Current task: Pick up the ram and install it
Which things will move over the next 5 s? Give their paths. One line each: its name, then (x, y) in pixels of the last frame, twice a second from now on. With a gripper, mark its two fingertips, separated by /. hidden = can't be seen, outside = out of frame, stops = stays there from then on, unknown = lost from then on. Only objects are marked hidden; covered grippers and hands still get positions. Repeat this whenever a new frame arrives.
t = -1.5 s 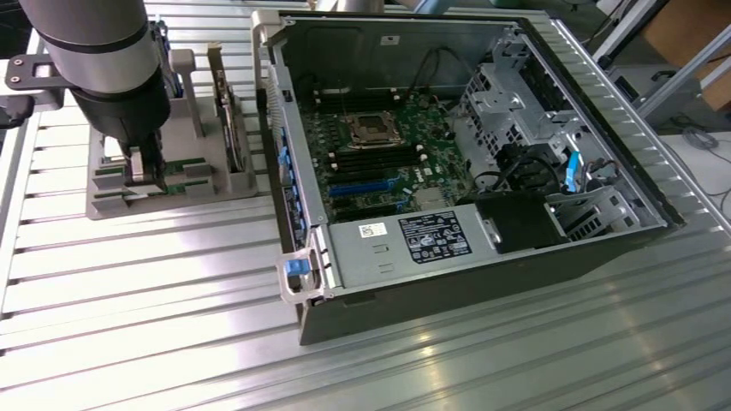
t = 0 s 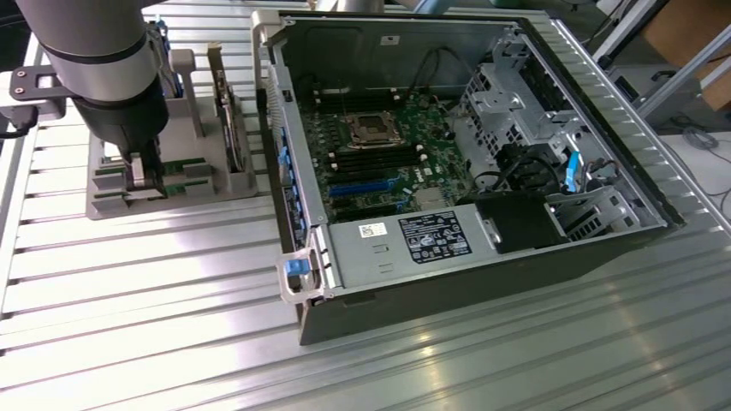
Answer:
green RAM stick: (152, 191) (152, 191) (152, 191) (152, 191) (152, 191) (152, 191) (152, 191) (150, 187) (148, 184) (145, 180) (143, 175)
robot gripper: (154, 198)/(152, 179) (155, 199)/(152, 181) (155, 200)/(153, 182) (155, 201)/(153, 184) (154, 194)/(153, 188) (154, 192)/(153, 188) (154, 192)/(153, 188) (153, 188)/(152, 185) (151, 184)/(150, 181) (150, 180)/(148, 177) (147, 175)/(146, 172)

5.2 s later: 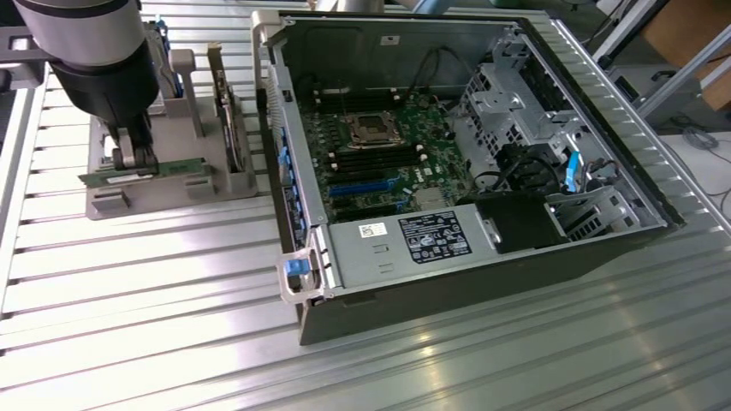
green RAM stick: (142, 174) (140, 171) (138, 168) (136, 164) (134, 161) (132, 158) (130, 154) (128, 149) (125, 145) (123, 142) (121, 138)
robot gripper: (146, 174)/(145, 170) (145, 171)/(144, 167) (143, 167)/(142, 164) (142, 164)/(140, 160) (140, 160)/(139, 157) (138, 156)/(137, 153) (136, 153)/(136, 150) (133, 148)/(133, 145) (132, 144)/(132, 140) (130, 139)/(130, 136) (128, 135)/(128, 132)

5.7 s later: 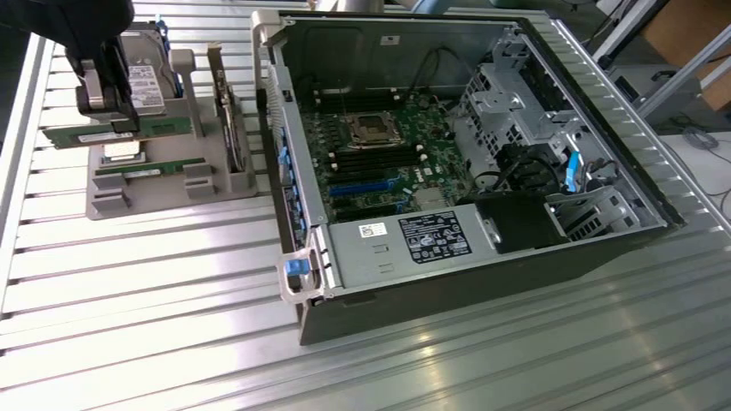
green RAM stick: (119, 132) (117, 129) (115, 125) (113, 121) (111, 118) (108, 113) (106, 109) (104, 106) (101, 102) (99, 98) (96, 93)
robot gripper: (126, 130)/(126, 127) (124, 126)/(124, 123) (122, 123)/(122, 119) (120, 119)/(120, 116) (118, 115)/(118, 112) (116, 110)/(116, 107) (114, 106)/(114, 102) (112, 103)/(112, 99) (110, 98)/(110, 95) (108, 95)/(108, 91) (106, 90)/(106, 86)

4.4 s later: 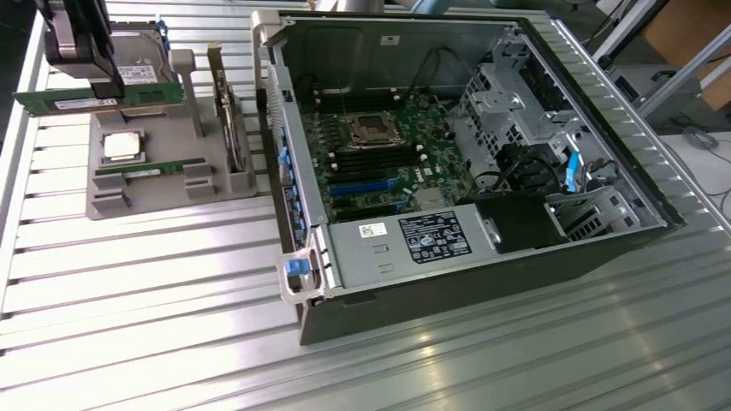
green RAM stick: (99, 99) (97, 94) (94, 90) (91, 85) (89, 80) (87, 75) (84, 70) (82, 65) (79, 58) (75, 50) (72, 42)
robot gripper: (108, 96)/(108, 92) (106, 91)/(106, 87) (104, 86)/(104, 82) (101, 80)/(101, 77) (99, 75)/(99, 72) (96, 71)/(96, 67) (93, 65)/(93, 62) (91, 59)/(91, 56) (88, 53)/(88, 49) (84, 45)/(84, 41) (80, 37)/(80, 34)

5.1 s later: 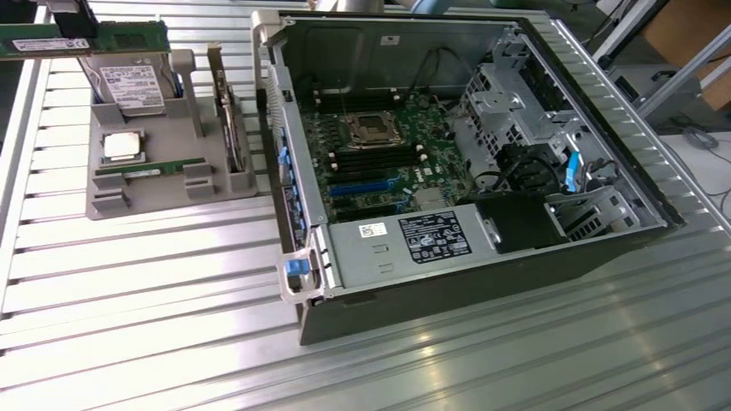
green RAM stick: (71, 40) (69, 33) (66, 27) (64, 20) (62, 14) (58, 7) (57, 3) (57, 0) (66, 2) (78, 7) (85, 11)
robot gripper: (79, 35)/(79, 32) (76, 29)/(76, 25) (73, 22)/(73, 18) (69, 15)/(69, 11) (66, 8)/(66, 5) outside outside outside outside (88, 1)/(88, 0) (97, 6)/(97, 4)

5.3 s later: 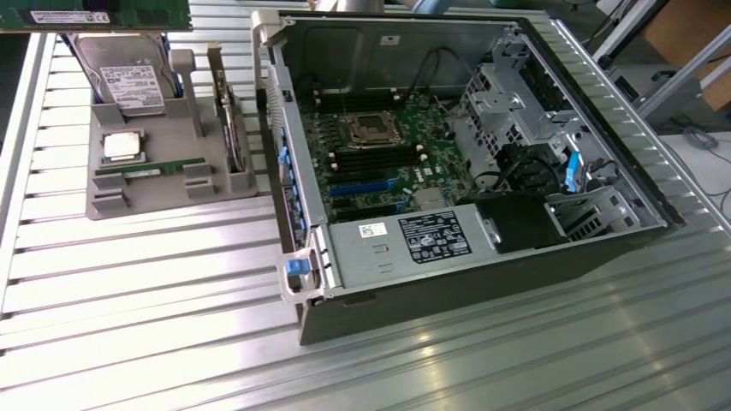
green RAM stick: (89, 14) (103, 17) (119, 19) (133, 21) (145, 23) (153, 24) (161, 25) (169, 26) (175, 27) (181, 28) (187, 29)
robot gripper: (102, 9)/(102, 6) (117, 13)/(117, 10) (133, 16)/(133, 12) (148, 18)/(148, 15) (160, 20)/(160, 17) (168, 22)/(168, 18) (176, 23)/(176, 20) (183, 25)/(183, 21) (190, 26)/(190, 22) (196, 26)/(196, 23) (202, 27)/(202, 23)

